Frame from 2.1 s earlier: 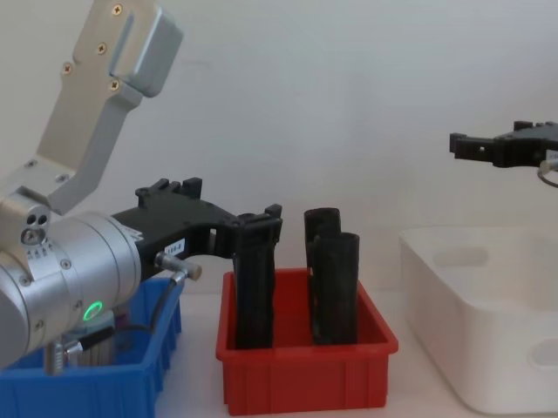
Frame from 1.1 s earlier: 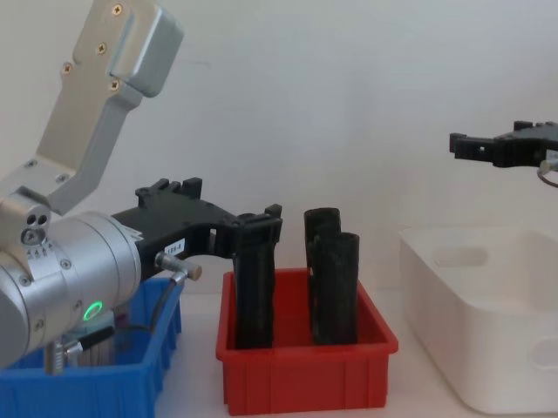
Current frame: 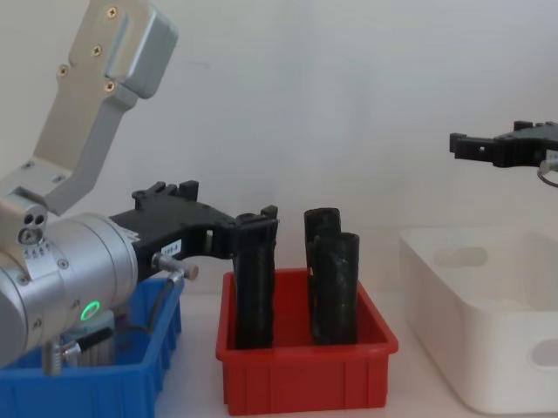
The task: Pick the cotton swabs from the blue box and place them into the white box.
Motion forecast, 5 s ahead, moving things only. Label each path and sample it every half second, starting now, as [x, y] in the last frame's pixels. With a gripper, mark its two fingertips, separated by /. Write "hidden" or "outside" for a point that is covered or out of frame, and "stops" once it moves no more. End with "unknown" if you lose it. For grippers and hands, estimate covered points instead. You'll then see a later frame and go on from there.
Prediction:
clear swab jar with light blue lid: [91, 346] [91, 346] [91, 346] [91, 346] [91, 346] [90, 345] [93, 328] [119, 288] [169, 242] [226, 201] [307, 177]
left gripper: [271, 221]/[190, 192] [226, 241]/[148, 218] [180, 260]/[106, 244] [150, 289]/[79, 276] [130, 312]/[67, 301] [120, 321]/[73, 313] [120, 301]/[80, 295] [146, 257]/[106, 251] [199, 210]/[158, 202] [258, 166]/[216, 156] [344, 139]/[301, 128]

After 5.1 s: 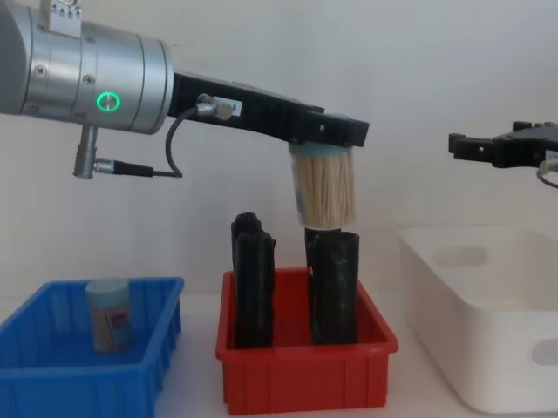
clear swab jar with light blue lid: [323, 172] [344, 168] [364, 163] [358, 163] [352, 163] [350, 163] [350, 163] [350, 163] [350, 163] [350, 163] [355, 162]
left gripper: [361, 133]/[317, 122] [383, 127]/[340, 115] [405, 121]/[362, 109] stops
right gripper: [454, 144]/[519, 131] [422, 159]/[480, 140] [389, 173]/[442, 150] [393, 178]/[438, 152] [398, 182]/[434, 154] [412, 187]/[443, 160] [434, 193]/[460, 168] [436, 187]/[457, 165] [405, 170]/[423, 155] [371, 164]/[391, 154] [354, 169]/[379, 161]

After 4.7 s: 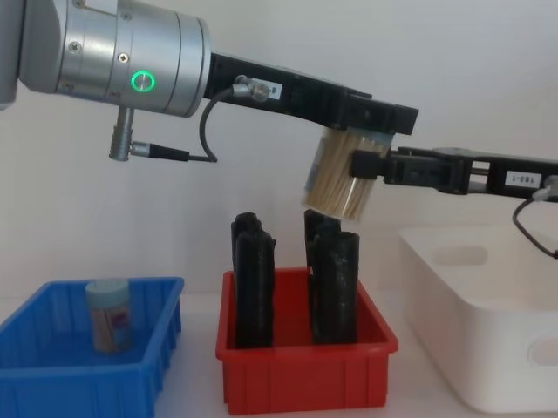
clear swab jar with light blue lid: [350, 163] [358, 162] [365, 161] [369, 158] [370, 156] [368, 159] [367, 163] stops
right gripper: [357, 164]/[380, 156] [352, 172]/[379, 164] [346, 181]/[377, 172] [343, 183]/[377, 174] [341, 181]/[376, 173] [336, 186]/[372, 175] [333, 192]/[371, 178] [328, 201]/[365, 180] [328, 201]/[364, 177] [332, 194]/[367, 168] [334, 186]/[369, 162]

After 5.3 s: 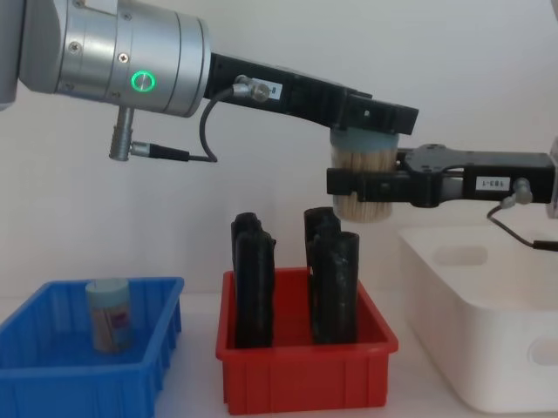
clear swab jar with light blue lid: [363, 163] [363, 163] [363, 164] [367, 171] [393, 181] [442, 186] [492, 196] [529, 247] [542, 350] stops
left gripper: [410, 120]/[365, 107] [411, 120]/[366, 107] [415, 121]/[359, 105] [419, 124]/[348, 104] [419, 124]/[347, 104] [419, 124]/[347, 104] [419, 124]/[347, 104] [419, 124]/[347, 104] [419, 124]/[347, 104] [416, 129]/[344, 109] [385, 159]/[317, 129]
right gripper: [334, 181]/[369, 160] [333, 180]/[367, 160] [333, 179]/[367, 160] [337, 181]/[371, 161] [362, 185]/[396, 167] [410, 188]/[446, 172] [460, 190]/[496, 176] [499, 195]/[536, 182] [529, 202]/[556, 188] [534, 206]/[556, 192] [515, 220]/[556, 207]

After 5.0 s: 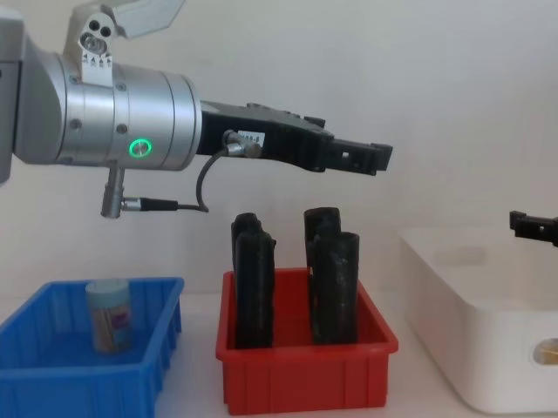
left gripper: [385, 159]/[317, 129] [350, 183]/[279, 152] [312, 204]/[237, 172] [284, 216]/[204, 185] [276, 219]/[194, 189] stops
right gripper: [515, 220]/[556, 207] [499, 233]/[556, 218] [487, 238]/[556, 223] [484, 235]/[556, 220] [482, 232]/[556, 218] [467, 232]/[542, 216] [430, 232]/[501, 215] [387, 243]/[450, 224] [339, 264]/[398, 241] [316, 270]/[369, 249] [309, 267]/[354, 249]

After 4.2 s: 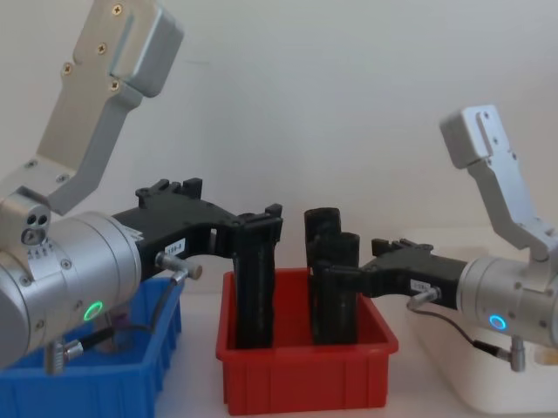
black roll of trash bags: [335, 300] [331, 295] [328, 290] [335, 266] [357, 212] [391, 169] [461, 169] [497, 201] [509, 295] [509, 315] [513, 316]
right gripper: [320, 273]/[378, 248] [313, 269]/[363, 249] [307, 265]/[348, 250] [312, 240]/[348, 228] [336, 184]/[373, 174] [371, 138]/[409, 132] [439, 137]/[479, 131] [473, 153]/[519, 146] [472, 165]/[538, 153] [470, 166]/[542, 152] [470, 165]/[542, 151]

